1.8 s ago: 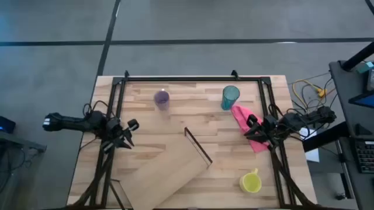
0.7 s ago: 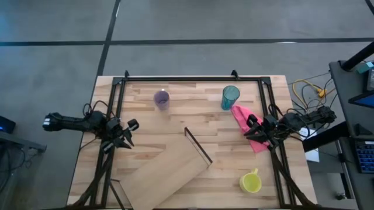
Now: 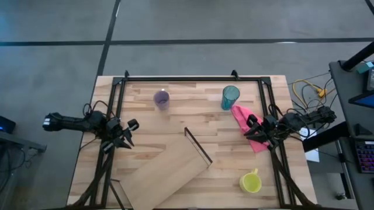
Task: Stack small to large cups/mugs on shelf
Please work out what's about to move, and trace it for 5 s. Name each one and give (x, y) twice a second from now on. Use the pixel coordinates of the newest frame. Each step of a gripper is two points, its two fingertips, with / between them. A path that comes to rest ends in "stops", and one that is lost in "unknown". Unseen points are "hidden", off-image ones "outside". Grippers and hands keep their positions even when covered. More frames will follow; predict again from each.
robot's left gripper: (134, 146)/(132, 148) (134, 146)/(132, 148) (135, 144)/(133, 145) (105, 132)/(103, 134) (112, 123)/(110, 125) (112, 121)/(111, 123) (111, 120)/(109, 122) (112, 119)/(110, 121) (110, 115)/(108, 117) stops
robot's right gripper: (246, 137)/(245, 135) (246, 134)/(244, 131) (247, 119)/(246, 117) (250, 114)/(249, 112) (241, 120)/(240, 117) (228, 133)/(228, 128) (248, 165)/(249, 160) (251, 180)/(252, 175) (249, 175)/(249, 171) stops

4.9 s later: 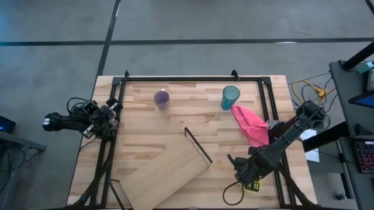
yellow mug: (250, 182) (250, 181) (249, 181) (244, 183) (221, 160) (195, 148) (187, 155) (188, 159) stops
robot's left gripper: (109, 115)/(107, 116) (109, 115)/(107, 116) (109, 115)/(107, 116) (109, 114)/(107, 116) (110, 111)/(108, 113) (114, 110)/(112, 112) (121, 112)/(119, 114) (126, 113)/(124, 114) (130, 114)/(129, 116) (130, 114)/(129, 116) (138, 112)/(137, 114)
robot's right gripper: (250, 176)/(251, 172) (252, 173)/(252, 169) (251, 173)/(251, 172) (242, 176)/(242, 176) (225, 150)/(225, 150) (197, 137)/(197, 137) (189, 147)/(189, 147) (186, 151)/(186, 151) (186, 152)/(186, 151) (185, 152)/(184, 150) (186, 143)/(185, 140)

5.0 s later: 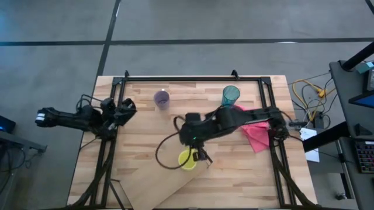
robot's left gripper: (138, 112)/(137, 114) (146, 105)/(146, 107) (159, 109)/(159, 111) (164, 102)/(165, 103) (167, 100)/(168, 102) (166, 98)/(167, 100) (167, 97)/(168, 98) (168, 98)/(169, 99) (167, 99)/(168, 101) (167, 102)/(168, 103) (167, 103)/(167, 103)
robot's right gripper: (186, 143)/(185, 140) (194, 129)/(194, 126) (195, 131)/(195, 128) (200, 131)/(200, 129) stops

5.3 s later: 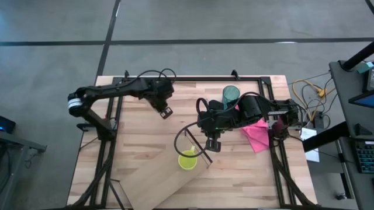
purple mug: (159, 100) (156, 127) (159, 152) hidden hidden hidden hidden hidden (163, 176) stops
robot's left gripper: (166, 106)/(166, 107) (160, 131)/(160, 131) (165, 161)/(165, 161) (166, 176)/(166, 177) (165, 182)/(165, 182) (165, 182)/(165, 182) (165, 180)/(166, 183) (167, 186)/(168, 190) (166, 185)/(166, 189) (170, 164)/(171, 167) (167, 147)/(167, 150)
robot's right gripper: (202, 131)/(202, 129) (202, 131)/(202, 129) (202, 131)/(202, 129) (202, 131)/(202, 129) (202, 131)/(202, 128) (202, 131)/(202, 128) (202, 131)/(202, 129) (202, 131)/(202, 129) (202, 131)/(202, 129) (205, 124)/(206, 122) (207, 94)/(208, 92)

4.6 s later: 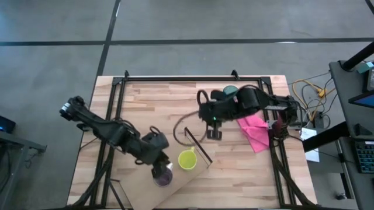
teal translucent cup: (230, 97) (230, 97) (230, 97) (230, 97) (230, 97) (230, 97) (230, 97) (229, 97) (206, 97) (186, 96) (183, 107)
robot's left gripper: (169, 159)/(170, 163) (166, 146)/(167, 150) (162, 143)/(162, 146) (162, 139)/(162, 142) (163, 138)/(164, 142) (164, 138)/(164, 142) (165, 138)/(165, 141) (165, 137)/(165, 141) (165, 134)/(166, 137) (165, 130)/(166, 133) (157, 127)/(158, 131)
robot's right gripper: (205, 120)/(205, 117) (209, 90)/(210, 89) (222, 97)/(223, 96) (231, 101)/(233, 100) (229, 100)/(230, 99) (225, 100)/(226, 99) (226, 101)/(228, 100) (225, 100)/(225, 100) (207, 97)/(207, 97) (189, 99)/(189, 99) (184, 109)/(184, 109)

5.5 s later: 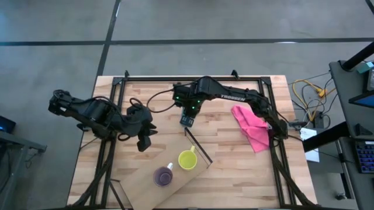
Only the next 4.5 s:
teal translucent cup: (188, 114) (192, 117) (191, 118) (191, 118) (191, 118) (191, 118) (191, 118) (191, 118) (190, 118) (179, 113)
robot's left gripper: (157, 128)/(158, 131) (157, 128)/(158, 131) (157, 128)/(158, 131) (157, 128)/(158, 131) (158, 128)/(158, 131) (173, 125)/(174, 129) (185, 120)/(184, 123) (187, 118)/(186, 121) (188, 118)/(187, 121) (182, 115)/(182, 115)
robot's right gripper: (187, 116)/(187, 116) (190, 118)/(190, 118) (189, 119)/(190, 117) (188, 123)/(189, 120) (186, 121)/(187, 118) (204, 107)/(205, 105) (217, 103)/(218, 101) (217, 106)/(218, 104) stops

